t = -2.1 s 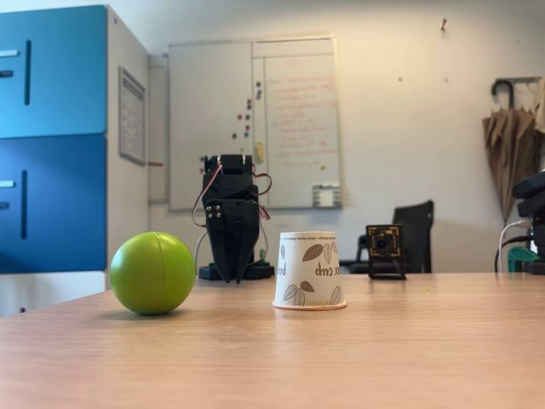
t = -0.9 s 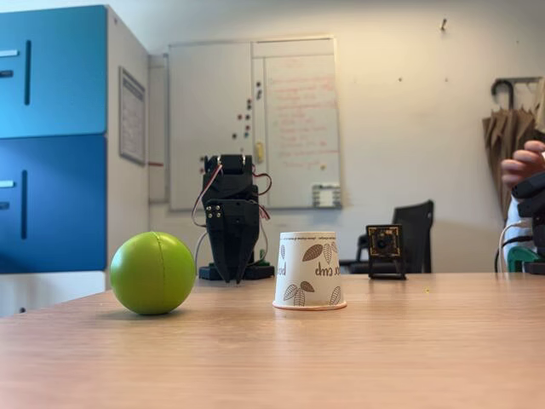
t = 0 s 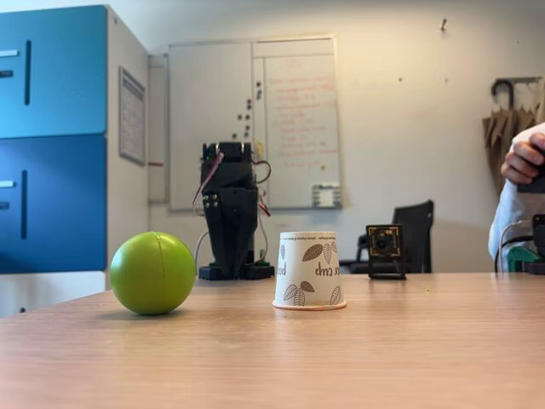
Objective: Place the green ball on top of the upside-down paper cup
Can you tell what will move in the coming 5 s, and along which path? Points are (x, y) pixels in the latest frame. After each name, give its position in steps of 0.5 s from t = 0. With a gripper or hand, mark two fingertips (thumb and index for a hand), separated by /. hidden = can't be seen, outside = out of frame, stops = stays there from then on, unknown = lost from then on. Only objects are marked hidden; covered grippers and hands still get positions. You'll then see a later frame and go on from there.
green ball: (152, 273) (152, 273) (152, 273) (152, 273) (152, 273) (150, 273) (152, 273) (167, 254) (239, 168) (312, 82) (334, 143)
human hand: (543, 153)/(543, 145) (543, 102)/(543, 86) outside outside outside outside outside outside outside outside outside
gripper: (232, 272)/(232, 272) (226, 210)/(226, 210) (216, 197)/(188, 198) (218, 197)/(139, 200) (221, 245)/(132, 248) (192, 277)/(104, 279) (186, 290)/(129, 292) (183, 259)/(125, 261) (227, 52)/(169, 53) (358, 73)/(314, 70) (357, 174)/(314, 175)

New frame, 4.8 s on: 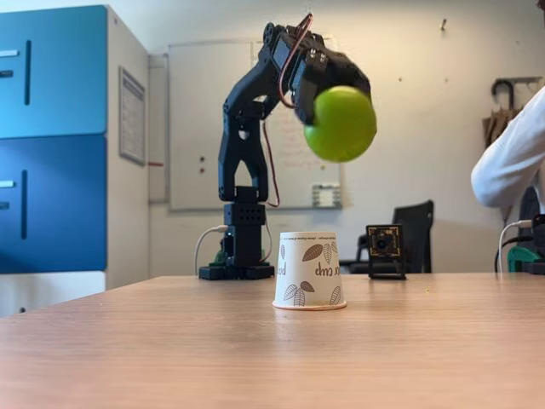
green ball: (340, 124) (324, 171) (313, 201) (307, 202) stops
human hand: outside outside outside outside outside outside (543, 101)/(543, 85) (543, 118)/(543, 105) (543, 148)/(543, 139) (543, 172)/(542, 166) outside
gripper: (369, 143)/(327, 142) (342, 204)/(297, 205) (343, 218)/(297, 220) (341, 218)/(286, 219) (341, 210)/(279, 212) (342, 183)/(276, 183) (333, 86)/(267, 80) (226, 88)/(220, 88) (223, 239)/(223, 239) (228, 281)/(228, 281) (230, 281)/(230, 281)

